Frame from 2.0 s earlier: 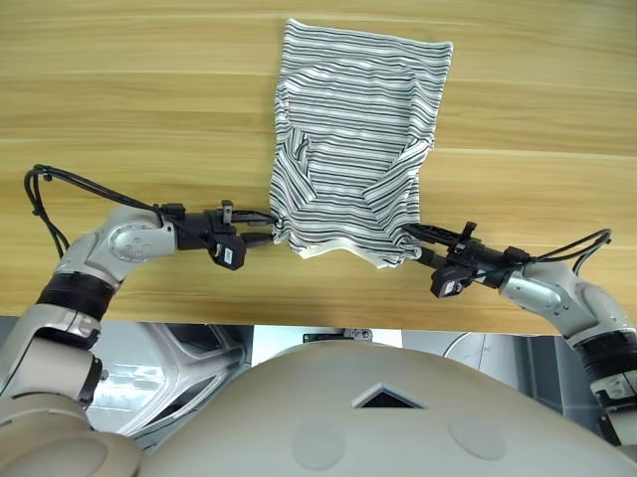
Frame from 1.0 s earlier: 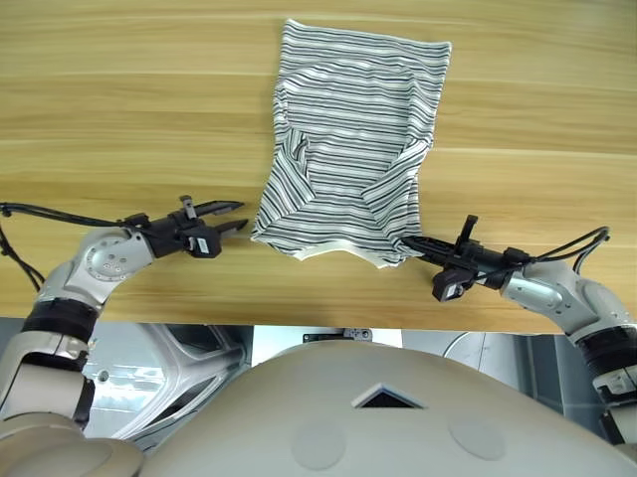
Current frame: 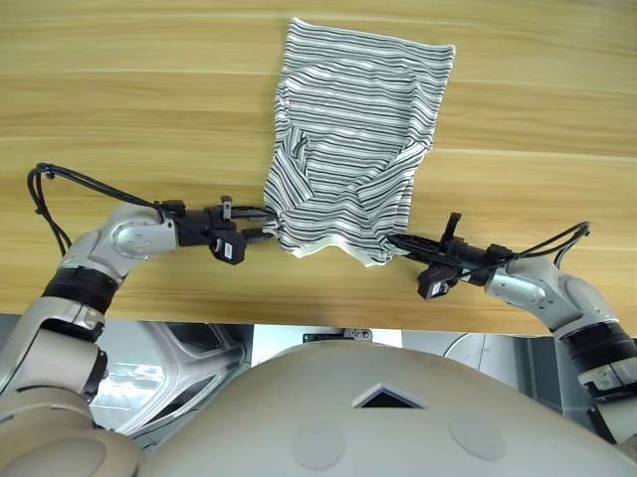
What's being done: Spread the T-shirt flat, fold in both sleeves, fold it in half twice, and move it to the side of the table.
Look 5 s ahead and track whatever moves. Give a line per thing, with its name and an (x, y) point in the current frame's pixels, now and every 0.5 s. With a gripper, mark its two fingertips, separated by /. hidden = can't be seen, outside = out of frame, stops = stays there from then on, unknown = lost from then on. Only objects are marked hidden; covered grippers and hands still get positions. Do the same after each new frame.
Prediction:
black and white striped T-shirt: (351, 140) (348, 139) (345, 145) (343, 145) (344, 112) (344, 83) stops
left gripper: (278, 215)/(276, 234) (278, 208)/(274, 222) (270, 222)/(267, 231) (265, 211)/(264, 217) (255, 91)/(259, 98) (257, 11)/(262, 16) (263, 6)/(269, 11) (260, 31)/(265, 38) (245, 27)/(251, 34) (230, 26)/(244, 32) (218, 47)/(247, 51)
right gripper: (389, 242)/(387, 236) (388, 241)/(386, 236) (401, 243)/(399, 237) (414, 227)/(413, 222) (428, 130)/(433, 123) (432, 47)/(440, 39) (432, 48)/(439, 39) (447, 75)/(455, 66) (449, 80)/(458, 71) (427, 69)/(444, 55) (396, 50)/(426, 30)

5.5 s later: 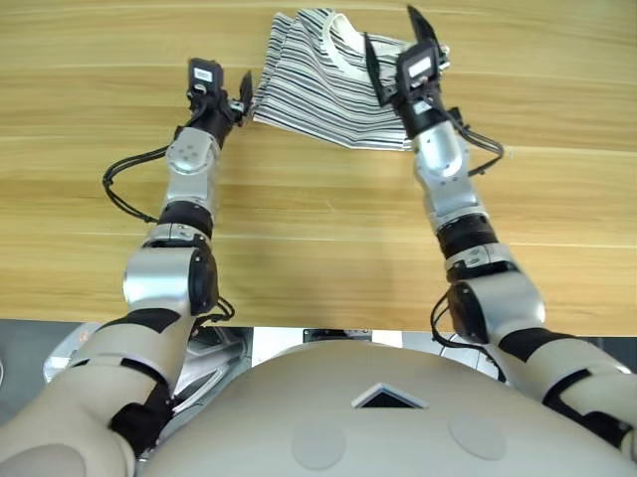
black and white striped T-shirt: (348, 83) (348, 83) (397, 101) (404, 218) (404, 218) (420, 182) (402, 180) (385, 177) (365, 153) (355, 134) (353, 130)
left gripper: (206, 68)/(249, 70) (174, 35)/(217, 35) (194, 41)/(235, 39) (245, 77)/(282, 80) (353, 170)/(365, 212) (357, 128)/(373, 163) (326, 149)/(349, 181) (295, 171)/(325, 198) (282, 152)/(313, 175) (314, 95)/(343, 125) (303, 90)/(328, 110)
right gripper: (365, 32)/(408, 5) (354, 77)/(390, 67) (401, 108)/(435, 98) (408, 227)/(430, 197) (494, 134)/(535, 106) (467, 130)/(504, 111) (465, 188)/(499, 165) (464, 246)/(494, 220) (451, 163)/(481, 135) (465, 106)/(497, 95) (487, 98)/(525, 100)

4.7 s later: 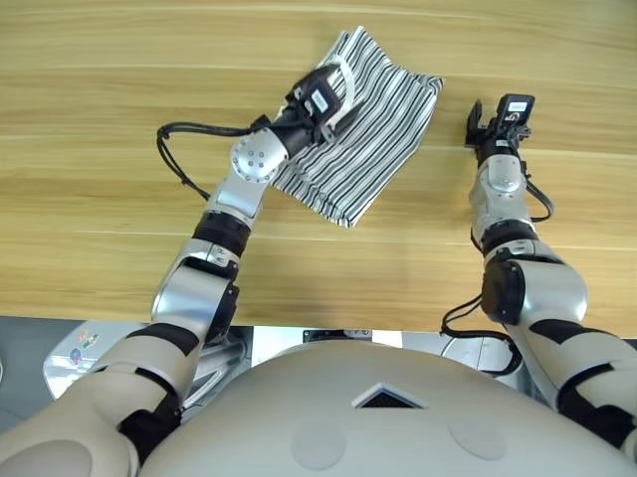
black and white striped T-shirt: (353, 129) (352, 131) (339, 182) (329, 210) (326, 203) (323, 194) (325, 189) (323, 191) stops
left gripper: (337, 65)/(365, 100) (280, 107)/(303, 116) (273, 148)/(303, 172) (274, 160)/(309, 178) (309, 122)/(338, 142) (288, 118)/(320, 129) (281, 119)/(315, 127) (267, 129)/(304, 146) (256, 177)/(282, 210) (276, 233)/(275, 265) (293, 243)/(283, 277)
right gripper: (479, 98)/(513, 100) (493, 98)/(533, 100) (454, 118)/(495, 109) (415, 156)/(450, 136) (379, 150)/(409, 127) (363, 123)/(396, 99) (370, 101)/(404, 88) (424, 112)/(458, 96) (449, 190)/(469, 166) (415, 237)/(419, 216) (394, 243)/(392, 221)

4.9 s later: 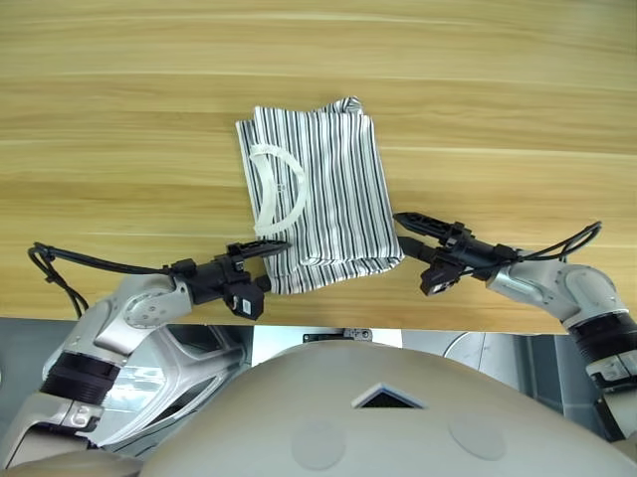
black and white striped T-shirt: (321, 194) (321, 194) (319, 190) (318, 183) (324, 186) (327, 180) (330, 171) (325, 157) (321, 151) (318, 154) (335, 145)
left gripper: (292, 244)/(282, 279) (300, 236)/(289, 266) (301, 247)/(292, 265) (300, 240)/(295, 247) (302, 235)/(297, 240) (300, 205)/(298, 210) (297, 167)/(299, 172) (265, 129)/(282, 139) (207, 120)/(239, 120) (188, 118)/(224, 110) (195, 116)/(230, 106)
right gripper: (394, 237)/(392, 216) (393, 266)/(393, 242) (387, 259)/(384, 230) (392, 241)/(389, 229) (387, 260)/(384, 255) (379, 215)/(379, 209) (371, 151)/(375, 143) (383, 100)/(398, 88) (366, 100)/(392, 82) (308, 125)/(330, 103) (305, 120)/(330, 103)

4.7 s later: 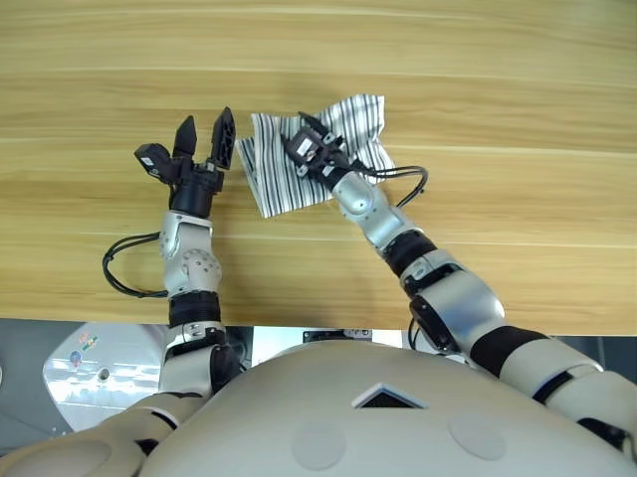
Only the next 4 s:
black and white striped T-shirt: (316, 156) (348, 137) (366, 125) (371, 117) (382, 99) (400, 98) (485, 111) (591, 158) (598, 163)
left gripper: (191, 115)/(228, 106) (197, 117)/(232, 106) (194, 120)/(229, 108) (186, 126)/(220, 112) (182, 127)/(217, 113) (194, 126)/(232, 115) (191, 120)/(234, 111) (139, 159)/(175, 139) (137, 88)/(191, 70)
right gripper: (281, 134)/(299, 111) (321, 110)/(350, 97) (364, 62)/(399, 45) (409, 108)/(440, 102) (421, 80)/(453, 77) (393, 70)/(426, 63) (489, 96)/(518, 97) (592, 149)/(617, 156) (546, 43)/(587, 45)

